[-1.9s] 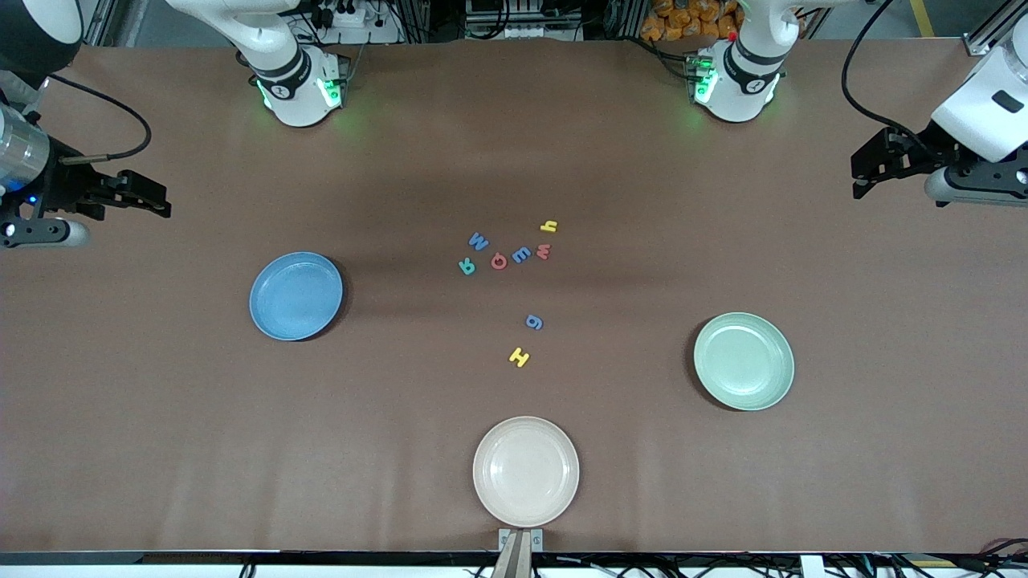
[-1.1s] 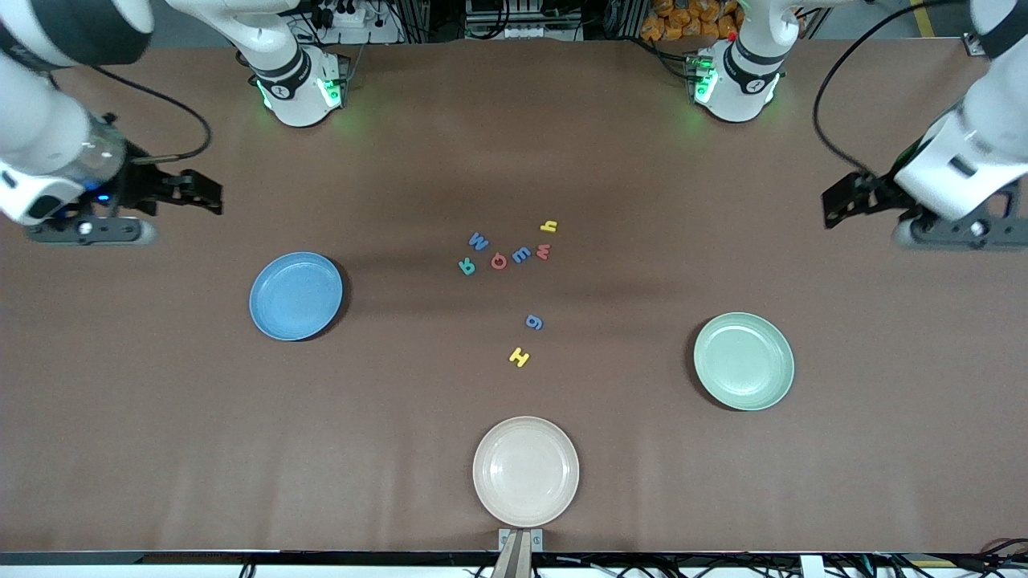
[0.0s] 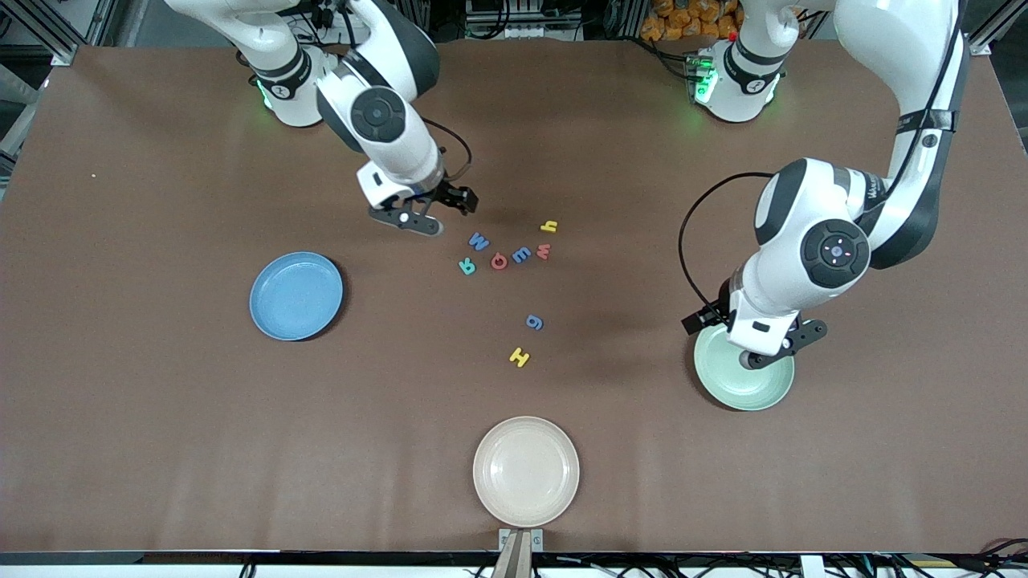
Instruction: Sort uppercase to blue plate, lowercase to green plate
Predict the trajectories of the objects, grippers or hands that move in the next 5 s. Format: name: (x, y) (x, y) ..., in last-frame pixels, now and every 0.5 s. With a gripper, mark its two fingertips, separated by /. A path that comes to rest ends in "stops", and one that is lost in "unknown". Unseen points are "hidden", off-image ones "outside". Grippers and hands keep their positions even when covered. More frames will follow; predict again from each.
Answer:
blue letter W: (479, 242) (479, 242) (479, 242) (479, 242) (479, 242) (479, 242) (479, 242) (478, 242) (453, 251) (419, 263) (359, 284)
robot's left gripper: (695, 326)/(738, 303) (675, 330)/(713, 302) (641, 346)/(668, 311) (609, 314)/(629, 278) (589, 295)/(602, 256) (587, 264)/(593, 225) (567, 246)/(569, 208) (553, 235)/(555, 198) (552, 237)/(556, 201) (549, 236)/(554, 200) (549, 236)/(552, 213)
robot's right gripper: (421, 200)/(463, 211) (443, 234)/(480, 247) (455, 237)/(490, 252) (457, 237)/(489, 250) (462, 237)/(490, 249) (467, 239)/(488, 247) (469, 240)/(485, 246) (468, 241)/(484, 246) (436, 250)/(453, 254) (396, 261)/(415, 262) (328, 280)/(347, 275)

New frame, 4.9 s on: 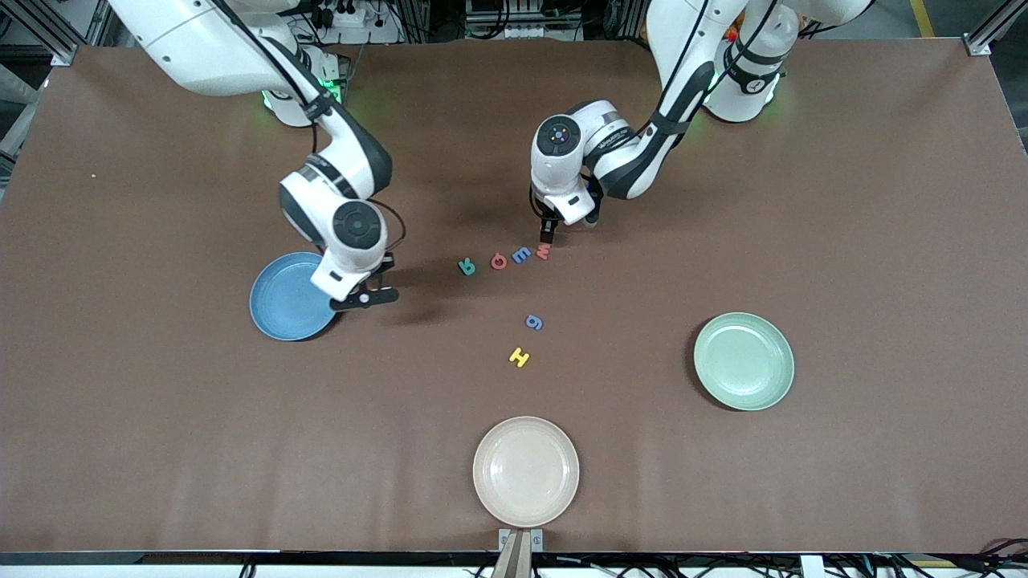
blue letter W: (366, 283) (341, 289) (321, 294) (321, 294) (321, 294) (321, 294) (321, 294) (321, 294) (321, 294) (321, 294) hidden
yellow lowercase h: (549, 226) (554, 232) (578, 248) (666, 292) (740, 327) (749, 351) (754, 361) stops
robot's left gripper: (548, 236)/(553, 206) (549, 230)/(551, 219) (574, 253)/(574, 242) (669, 300)/(667, 288) (761, 336)/(758, 323) (765, 372)/(759, 338) (735, 370)/(732, 327) (681, 344)/(685, 302) (611, 298)/(624, 259) (563, 259)/(580, 224) (553, 285)/(564, 248)
robot's right gripper: (347, 275)/(367, 272) (300, 287)/(320, 280) (304, 283)/(338, 273) (358, 269)/(392, 266) (419, 262)/(452, 260) (449, 263)/(480, 260) (452, 269)/(477, 266) (453, 271)/(470, 269) (453, 272)/(465, 270) (425, 282)/(437, 280) (364, 282)/(377, 278)

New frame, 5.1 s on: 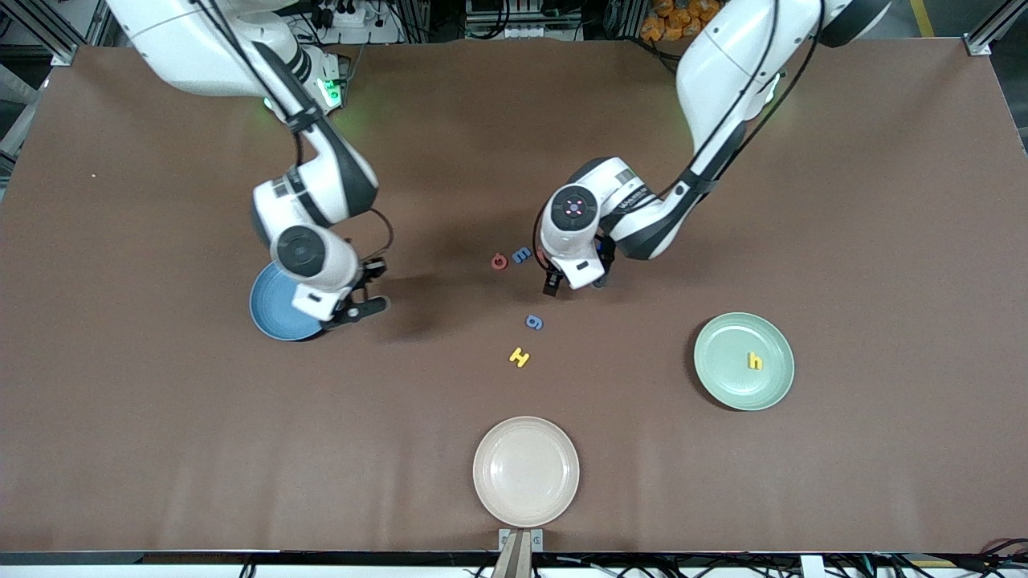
red lowercase w: (543, 250) hidden hidden hidden hidden hidden hidden hidden (588, 293) (679, 323) (740, 348)
robot's left gripper: (552, 285)/(562, 248) (540, 276)/(550, 239) (536, 271)/(547, 236) (539, 273)/(549, 238) (539, 274)/(549, 239) (537, 273)/(547, 239) (538, 270)/(545, 249) (544, 272)/(547, 258) (590, 310)/(591, 294) (702, 351)/(698, 333) (751, 357)/(746, 338)
robot's right gripper: (354, 283)/(367, 278) (293, 288)/(304, 282) (282, 292)/(313, 276) (298, 285)/(335, 272) (361, 264)/(401, 260) (390, 259)/(429, 258) (421, 256)/(459, 256) (438, 266)/(475, 261) (460, 262)/(496, 259) (473, 260)/(501, 258) (478, 259)/(504, 258)

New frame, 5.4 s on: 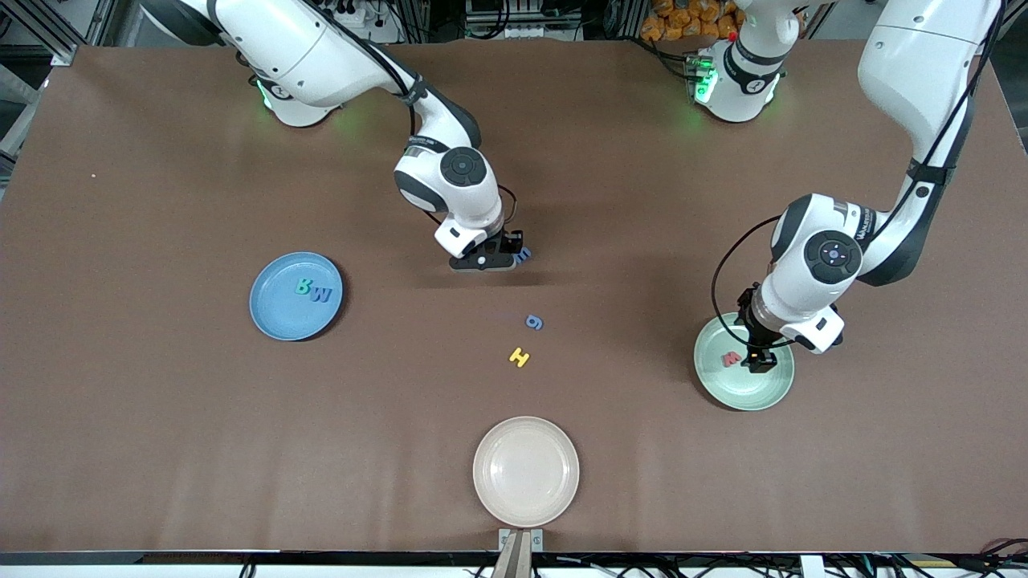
red letter Q: hidden hidden hidden hidden hidden hidden hidden hidden hidden (432, 299) (383, 297)
robot's left gripper: (748, 364)/(740, 326) (723, 362)/(718, 319) (716, 361)/(712, 319) (716, 361)/(712, 319) (716, 361)/(712, 319) (713, 361)/(709, 318) (710, 360)/(707, 317) (708, 359)/(705, 317) (701, 358)/(699, 316) (644, 358)/(648, 317) (575, 350)/(583, 309)
robot's right gripper: (481, 259)/(506, 258) (484, 258)/(508, 257) (486, 257)/(509, 256) (487, 257)/(508, 256) (491, 259)/(507, 258) (492, 261)/(509, 260) (494, 261)/(508, 260) (487, 267)/(501, 266) (468, 277)/(482, 275) (432, 289)/(446, 286) (360, 291)/(374, 286)

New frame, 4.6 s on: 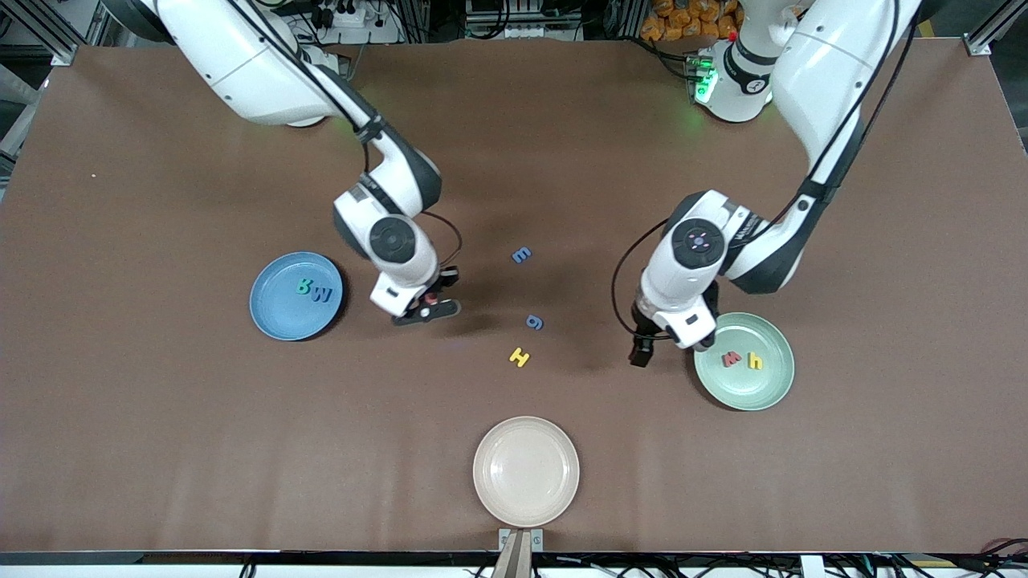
red letter Q: (432, 299) (376, 297) (320, 295) (290, 294) stops
blue lowercase g: (533, 321) (533, 321) (533, 321) (533, 321) (533, 321) (533, 321) hidden hidden hidden hidden (631, 347)
robot's left gripper: (635, 358)/(640, 317) (567, 347)/(576, 306) (539, 333)/(554, 295) (531, 325)/(550, 291) (533, 336)/(542, 297) (534, 339)/(541, 301) (533, 339)/(541, 301) (532, 338)/(538, 306) (533, 330)/(535, 319) (560, 353)/(561, 341) (646, 350)/(648, 337)
robot's right gripper: (424, 291)/(437, 288) (352, 289)/(366, 284) (306, 279)/(319, 272) (274, 291)/(286, 282) (265, 299)/(291, 279) (272, 294)/(302, 275) (307, 283)/(341, 272) (335, 280)/(370, 275) (385, 263)/(420, 264) (400, 256)/(434, 257) (420, 251)/(454, 253)

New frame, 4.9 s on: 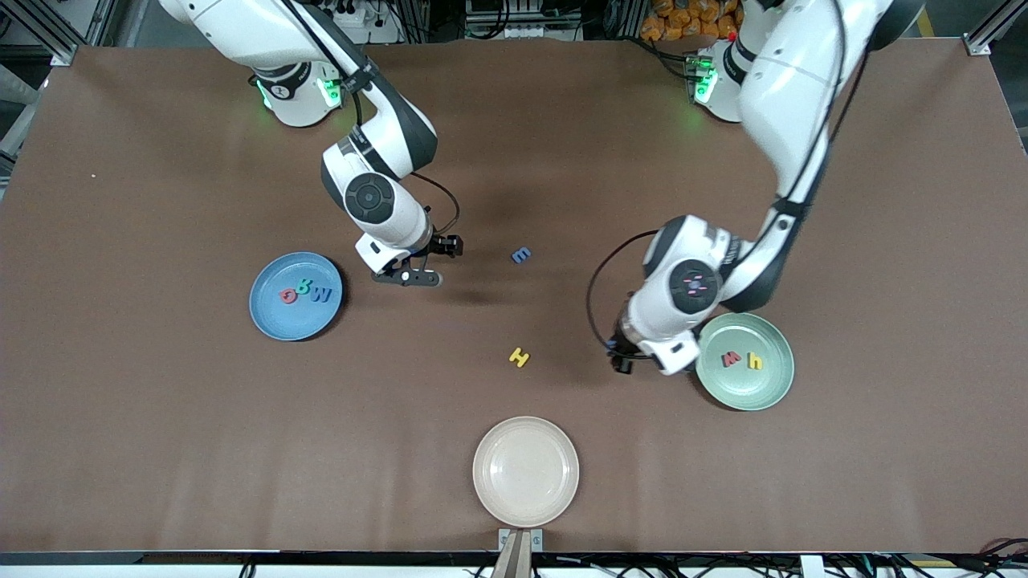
blue lowercase g: (615, 347) (670, 346) (725, 345) (743, 346) stops
robot's left gripper: (614, 355)/(615, 343) (711, 342)/(713, 330) (747, 345)/(753, 321) (744, 349)/(755, 308) (723, 325)/(734, 285) (689, 304)/(696, 263) (676, 311)/(680, 270) (666, 316)/(671, 275) stops
robot's right gripper: (416, 251)/(451, 253) (432, 250)/(466, 254) (460, 286)/(494, 287) (477, 320)/(510, 325) (481, 343)/(516, 338) (500, 358)/(533, 342) (509, 362)/(537, 340) (509, 365)/(535, 343) (506, 375)/(530, 353) stops

